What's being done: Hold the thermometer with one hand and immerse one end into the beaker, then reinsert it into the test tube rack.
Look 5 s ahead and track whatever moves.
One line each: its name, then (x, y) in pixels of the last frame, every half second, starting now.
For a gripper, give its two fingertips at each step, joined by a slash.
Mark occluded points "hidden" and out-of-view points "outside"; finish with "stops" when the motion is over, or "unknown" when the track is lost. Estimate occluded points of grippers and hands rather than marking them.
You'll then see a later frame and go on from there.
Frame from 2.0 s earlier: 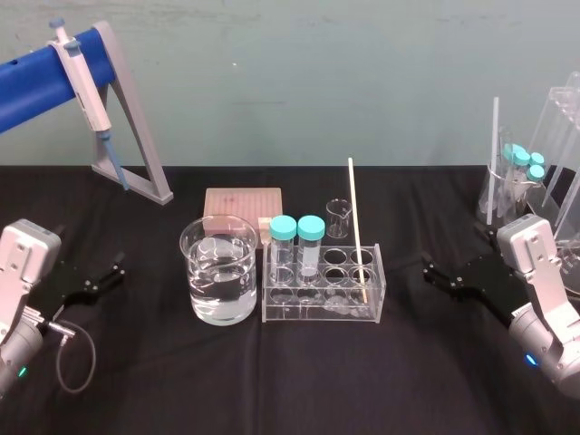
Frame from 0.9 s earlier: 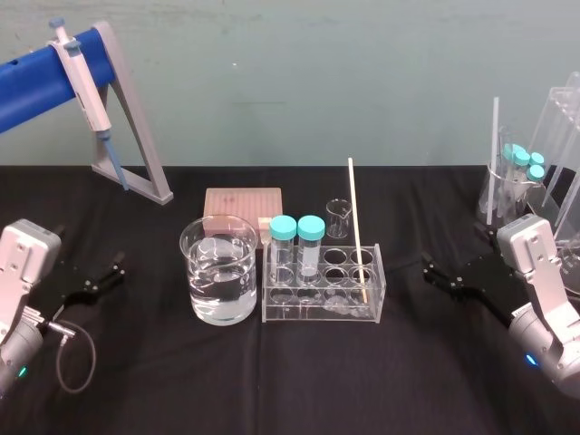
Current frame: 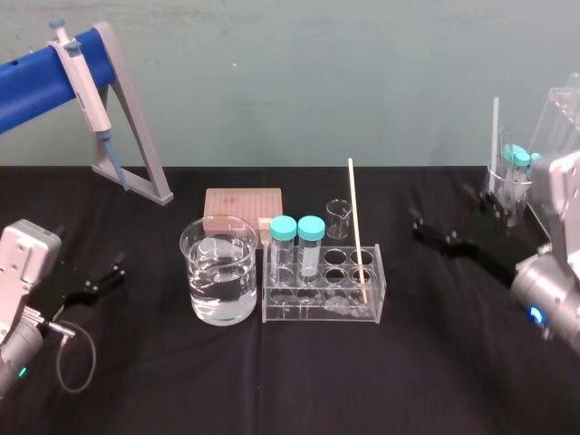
robot's right gripper: (409, 208)/(458, 188) (377, 179)/(421, 170) (347, 180)/(392, 174) (332, 184)/(378, 175) (329, 192)/(376, 183) (327, 190)/(373, 182) (328, 190)/(372, 182) (337, 188)/(362, 183) (350, 187)/(354, 186) (352, 186)/(355, 185) (356, 182)/(360, 182)

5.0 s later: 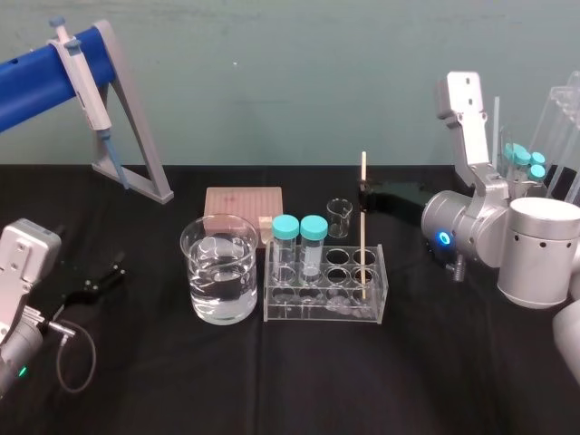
thin wooden stick thermometer: (362, 225) (372, 199) (377, 164) (351, 117) (287, 110) (233, 137) (218, 165) (217, 181) (213, 188) (210, 194) (210, 200)
robot's right gripper: (356, 182)/(360, 182) (366, 157)/(370, 156) (378, 123)/(382, 122) (354, 60)/(357, 59) (284, 60)/(287, 59) (216, 91)/(220, 89) (206, 124)/(209, 122) (204, 141)/(207, 139) (196, 146)/(199, 144) (194, 155)/(197, 152) (194, 163)/(197, 161)

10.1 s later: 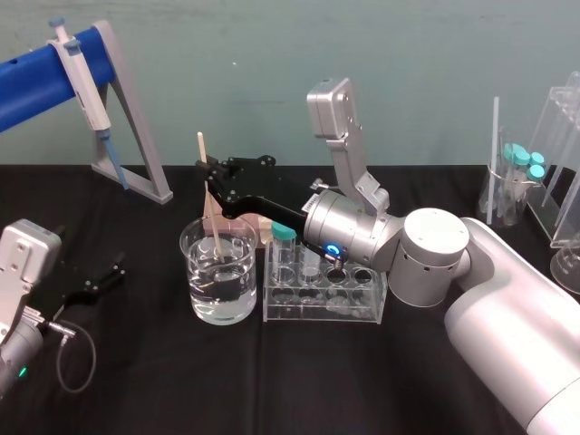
thin wooden stick thermometer: (210, 201) (208, 183) (210, 133) (254, 92) (362, 104) (389, 140) (381, 159) (373, 177) (365, 193) (361, 203) (358, 210)
robot's right gripper: (195, 164)/(198, 162) (192, 145)/(195, 143) (198, 92)/(202, 90) (244, 47)/(247, 45) (353, 58)/(357, 56) (386, 96)/(390, 95) (374, 131)/(378, 129) (366, 144)/(370, 142) (361, 154)/(365, 153) (359, 166)/(362, 165) (351, 173)/(354, 172)

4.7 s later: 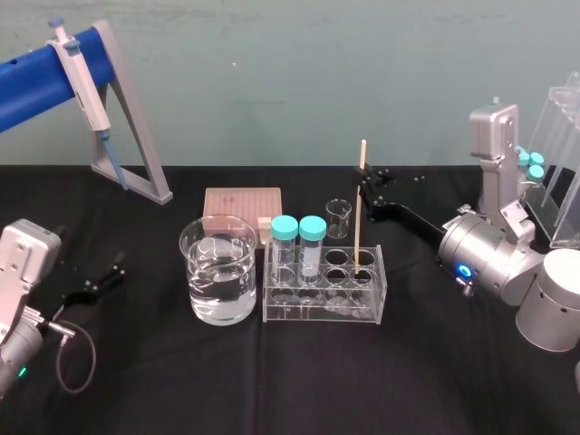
thin wooden stick thermometer: (359, 207) (357, 213) (362, 216) (362, 217) (361, 219) (360, 220) (359, 225) (357, 229) stops
robot's right gripper: (353, 169)/(357, 167) (351, 175)/(354, 174) (356, 178)/(360, 176) (356, 181)/(359, 180) (357, 182)/(360, 181) (355, 184)/(358, 183) (355, 185)/(358, 183) (346, 186)/(362, 179) (335, 189)/(372, 175) (342, 157)/(388, 145) (386, 155)/(436, 153)

